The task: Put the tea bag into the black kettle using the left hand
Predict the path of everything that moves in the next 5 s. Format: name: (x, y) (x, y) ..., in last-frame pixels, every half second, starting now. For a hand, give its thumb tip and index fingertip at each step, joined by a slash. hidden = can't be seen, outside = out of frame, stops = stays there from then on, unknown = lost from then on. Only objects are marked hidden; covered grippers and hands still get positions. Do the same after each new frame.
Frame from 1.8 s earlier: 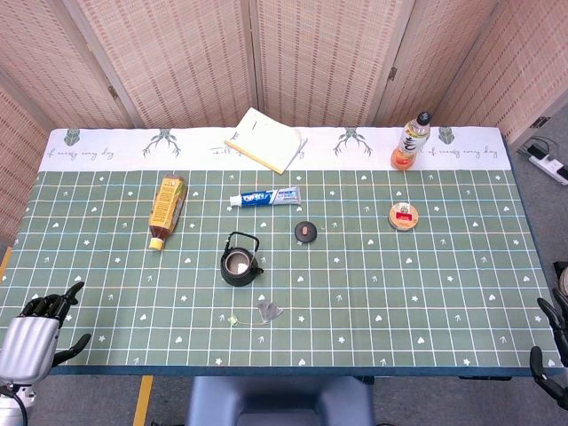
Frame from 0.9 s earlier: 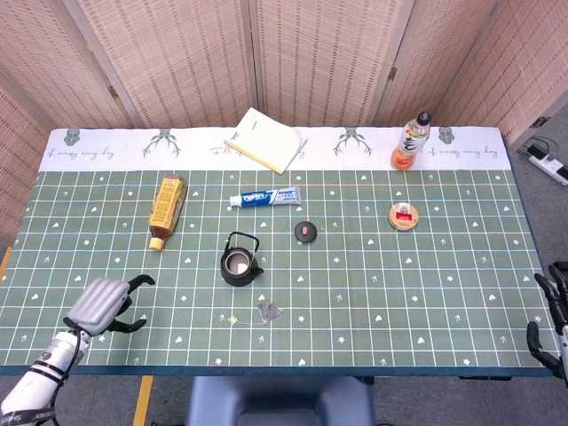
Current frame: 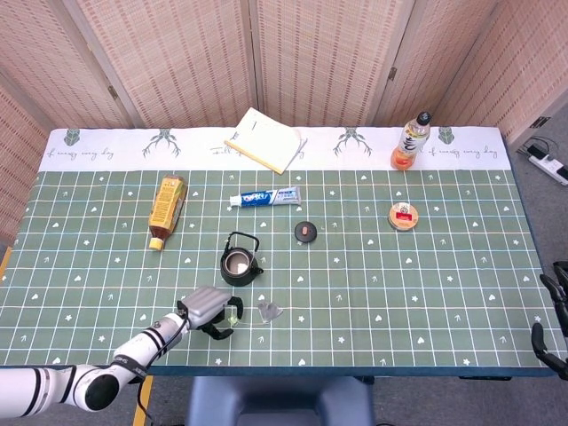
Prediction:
grey tea bag: (268, 311) (268, 311) (268, 311) (268, 311) (268, 311) (268, 311) (268, 311) (268, 311) (267, 310) (259, 307) (257, 302)
left robot hand: (232, 331)/(240, 317) (235, 327)/(242, 315) (237, 329)/(243, 318) (233, 327)/(238, 318) (230, 326)/(232, 319) (227, 325)/(227, 320) (224, 324)/(224, 320) (221, 322)/(223, 318) (217, 306)/(219, 302) (220, 291)/(222, 286) (228, 282)/(231, 277)

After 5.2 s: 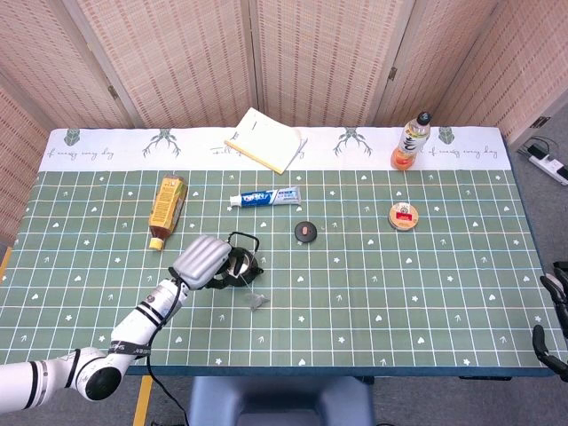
grey tea bag: (257, 300) (254, 275) (247, 256) (237, 262) stops
left robot hand: (233, 280)/(236, 273) (235, 254)/(239, 249) (231, 241)/(234, 237) (223, 247)/(225, 242) (211, 265)/(215, 261) (191, 276)/(194, 271) (186, 282)/(204, 226) (193, 290)/(210, 231) (214, 311)/(231, 256) (217, 306)/(232, 256) (221, 309)/(238, 262)
right robot hand: (538, 327)/(541, 277) (544, 323)/(551, 274) (549, 320)/(556, 271) (552, 319)/(559, 270) (552, 318)/(559, 269) (549, 318)/(556, 268) (547, 317)/(554, 269) (547, 316)/(553, 268) (549, 318)/(556, 268) (553, 319)/(560, 270) (556, 320)/(564, 271)

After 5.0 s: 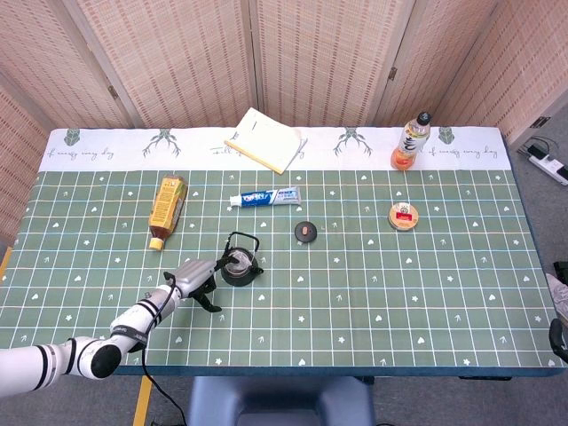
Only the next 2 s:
left robot hand: (221, 309)/(238, 262) (225, 312)/(242, 268) (225, 311)/(243, 268) (226, 307)/(246, 261) (183, 285)/(203, 232)

